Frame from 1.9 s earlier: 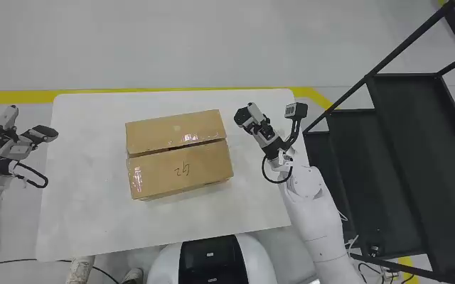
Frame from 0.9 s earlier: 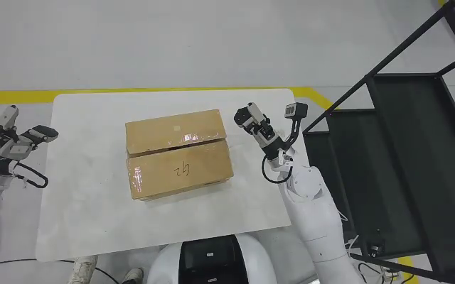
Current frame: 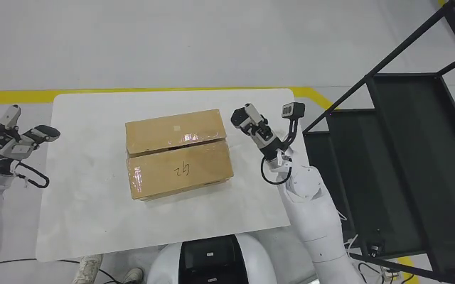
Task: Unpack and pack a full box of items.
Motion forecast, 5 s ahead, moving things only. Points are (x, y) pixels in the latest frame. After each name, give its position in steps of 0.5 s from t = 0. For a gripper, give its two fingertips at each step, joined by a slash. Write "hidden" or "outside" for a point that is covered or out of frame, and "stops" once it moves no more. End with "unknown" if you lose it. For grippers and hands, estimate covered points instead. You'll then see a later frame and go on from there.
robot's left gripper: (55, 125)/(13, 107) (86, 149)/(53, 139) (88, 149)/(56, 139) (91, 148)/(63, 138) (88, 148)/(59, 136) (88, 148)/(57, 135) (94, 150)/(60, 137) (118, 163)/(85, 145) (131, 164)/(108, 146) (138, 151)/(114, 131) (138, 151)/(114, 131)
robot's right gripper: (249, 106)/(235, 113) (244, 135)/(235, 147) (242, 139)/(235, 150) (236, 143)/(237, 155) (224, 142)/(227, 150) (232, 147)/(223, 153) (208, 196)/(213, 195) (204, 210)/(219, 204) stops

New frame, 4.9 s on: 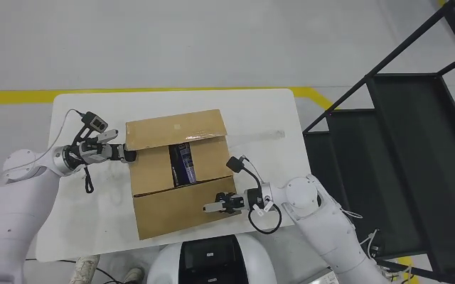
robot's left gripper: (138, 151)/(114, 131) (138, 151)/(114, 131) (142, 144)/(115, 121) (143, 125)/(106, 100) (148, 110)/(110, 80) (149, 105)/(117, 74) (145, 103)/(117, 73) (144, 109)/(124, 77) (140, 114)/(126, 82) (127, 105)/(107, 74) (101, 112)/(64, 81)
robot's right gripper: (205, 209)/(217, 203) (205, 209)/(217, 203) (205, 209)/(217, 203) (205, 209)/(217, 203) (205, 209)/(217, 203) (205, 209)/(217, 203) (205, 209)/(217, 203) (205, 209)/(217, 203) (205, 209)/(217, 203) (205, 209)/(217, 203) (194, 200)/(207, 196)

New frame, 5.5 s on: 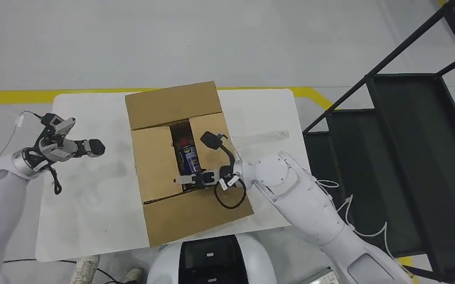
robot's left gripper: (105, 144)/(70, 119) (115, 162)/(76, 139) (115, 162)/(76, 139) (115, 162)/(76, 139) (114, 159)/(74, 135) (105, 153)/(61, 131) (81, 144)/(13, 127) (110, 160)/(82, 134) (108, 165)/(87, 138) (121, 169)/(108, 140) (113, 155)/(94, 129)
robot's right gripper: (174, 181)/(197, 180) (165, 179)/(190, 179) (165, 179)/(190, 179) (164, 180)/(191, 180) (153, 181)/(177, 182) (132, 175)/(154, 170) (97, 203)/(122, 194) (84, 217)/(116, 202) (97, 202)/(132, 186) (130, 188)/(161, 176) (138, 188)/(167, 178)

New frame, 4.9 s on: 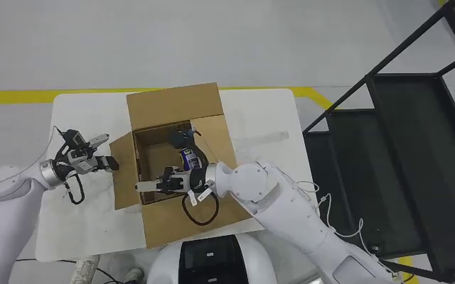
robot's left gripper: (120, 162)/(106, 135) (120, 137)/(88, 117) (175, 147)/(175, 132) (186, 142)/(195, 132) (186, 142)/(198, 130) (200, 136)/(210, 124) (212, 126)/(209, 113) (204, 127)/(193, 114) (154, 128)/(132, 119) (98, 140)/(59, 129) (74, 146)/(38, 134)
robot's right gripper: (136, 188)/(166, 178) (153, 179)/(181, 174) (188, 173)/(212, 172) (201, 173)/(221, 174) (197, 177)/(219, 176) (191, 183)/(214, 179) (174, 195)/(199, 187) (218, 163)/(247, 169) (230, 158)/(257, 167) (222, 156)/(252, 161) (178, 169)/(214, 157)

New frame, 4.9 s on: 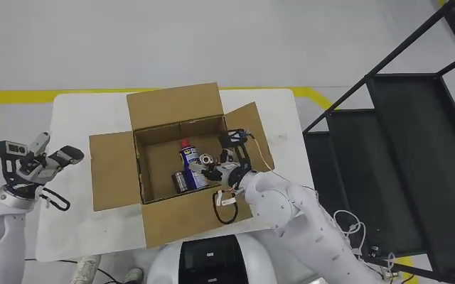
robot's right gripper: (187, 166)/(223, 156) (164, 174)/(202, 162) (165, 174)/(202, 162) (169, 180)/(204, 162) (168, 179)/(202, 160) (168, 179)/(202, 160) (170, 176)/(204, 158) (176, 171)/(202, 159) (179, 167)/(202, 157) (177, 168)/(204, 156) (179, 166)/(199, 157)

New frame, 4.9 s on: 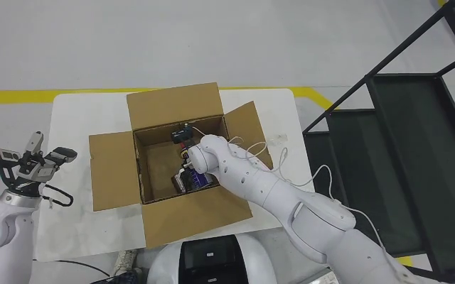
blue WD-40 spray can: (194, 165) (193, 163) (186, 155) (197, 139) (206, 140) (241, 135) (294, 135) (316, 146) (330, 149) (311, 160) (309, 159)
small metal cylinder: (179, 184) (179, 184) (183, 182) (189, 180) (193, 178) stops
robot's right gripper: (179, 169)/(204, 157) (181, 163)/(197, 154) (175, 153)/(194, 145) (188, 136)/(209, 130) (197, 138)/(218, 132) (220, 129)/(240, 125) (300, 133)/(313, 133) (309, 139)/(320, 138) (323, 142)/(337, 143) (302, 156)/(320, 153) (300, 157)/(318, 154)

